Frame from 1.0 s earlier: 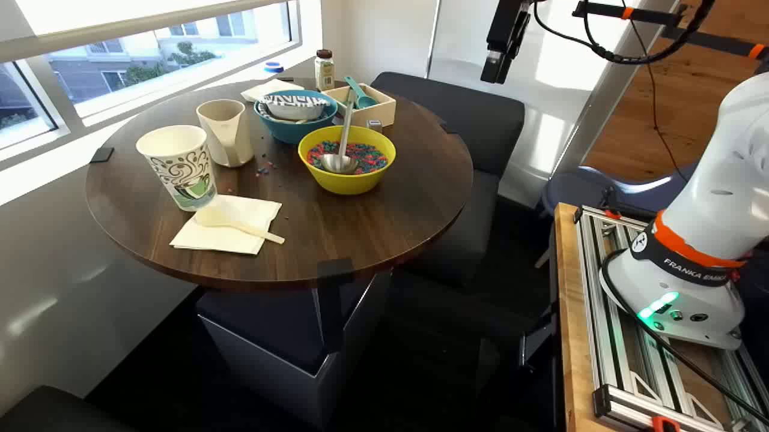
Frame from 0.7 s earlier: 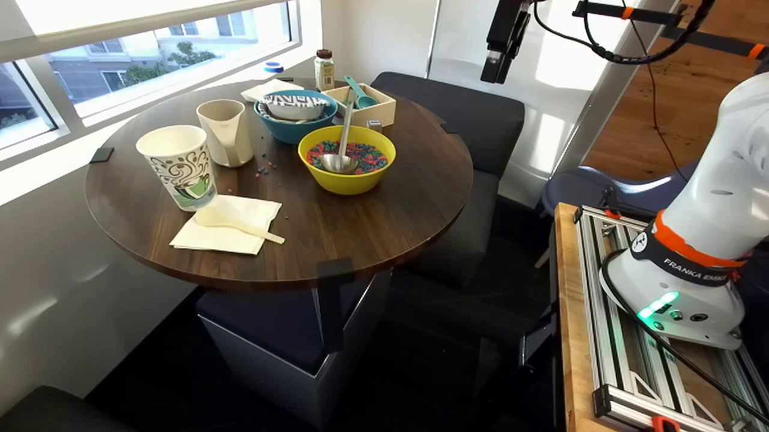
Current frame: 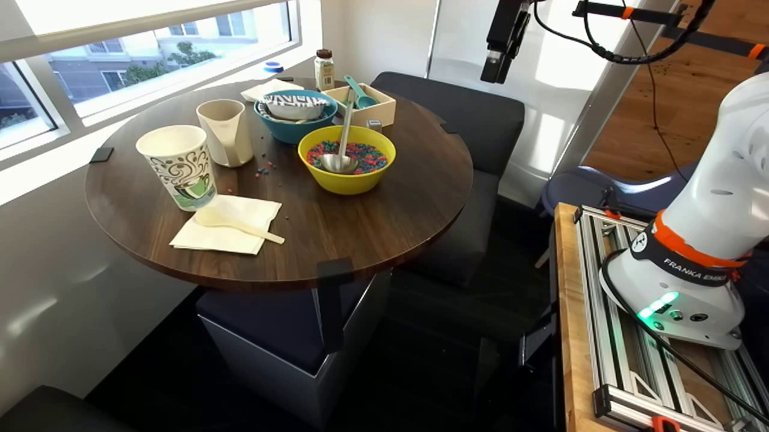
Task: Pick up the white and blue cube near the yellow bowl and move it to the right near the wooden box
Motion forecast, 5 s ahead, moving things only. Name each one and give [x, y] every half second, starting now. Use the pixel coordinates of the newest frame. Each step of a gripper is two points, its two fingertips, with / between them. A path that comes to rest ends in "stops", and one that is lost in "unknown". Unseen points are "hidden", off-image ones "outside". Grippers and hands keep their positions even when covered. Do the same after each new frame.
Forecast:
gripper: [496, 83]/[488, 84] [496, 83]/[488, 84] [462, 72]/[463, 90] [420, 82]/[428, 108] [399, 102]/[409, 126] [386, 107]/[394, 129] [381, 118]/[389, 139] [381, 124]/[388, 144] [377, 124]/[384, 143] [372, 127]/[381, 145] [368, 135]/[374, 146]

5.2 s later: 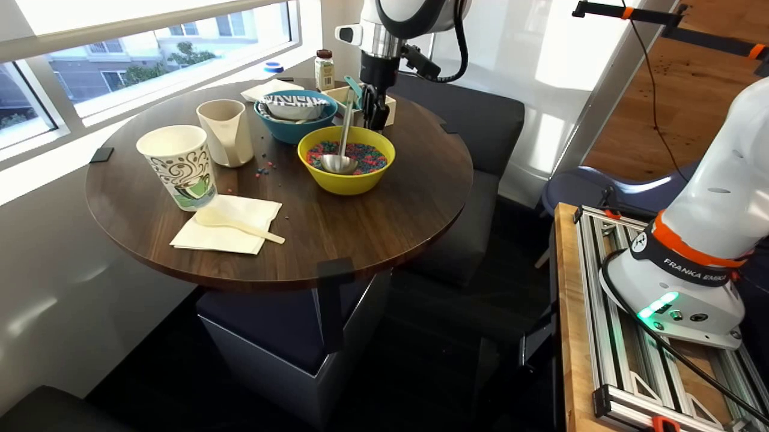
white and blue block: [374, 133] [383, 134] [410, 106] [416, 82] [413, 76] [407, 75] [397, 82] [387, 88] [383, 91] stops
gripper: [368, 137]/[371, 143] [375, 135]/[378, 141] [410, 110]/[410, 115] [418, 82]/[412, 86] [415, 79]/[408, 83] [410, 76]/[402, 80] [399, 84]/[390, 86] [390, 91]/[382, 93] [384, 91]/[374, 93] [390, 77]/[368, 82] [405, 47]/[385, 52]

